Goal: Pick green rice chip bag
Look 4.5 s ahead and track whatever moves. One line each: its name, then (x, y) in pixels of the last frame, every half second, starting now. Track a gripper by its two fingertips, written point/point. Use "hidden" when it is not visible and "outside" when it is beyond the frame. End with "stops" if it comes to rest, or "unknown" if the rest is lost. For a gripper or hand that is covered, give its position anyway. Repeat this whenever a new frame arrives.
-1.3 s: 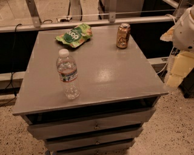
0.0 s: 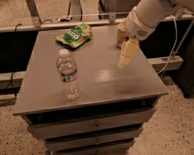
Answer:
green rice chip bag: (75, 36) (75, 36) (75, 36) (75, 36) (75, 36) (75, 36) (75, 35) (73, 34) (74, 30) (75, 26)
robot gripper: (121, 67)/(118, 27) (110, 60)/(108, 21) (99, 55)/(100, 18) (89, 52)/(93, 18) (83, 51)/(89, 21) (78, 49)/(84, 25) (77, 46)/(83, 31) (79, 40)/(83, 32) (81, 30)/(83, 26) (82, 20)/(84, 16)

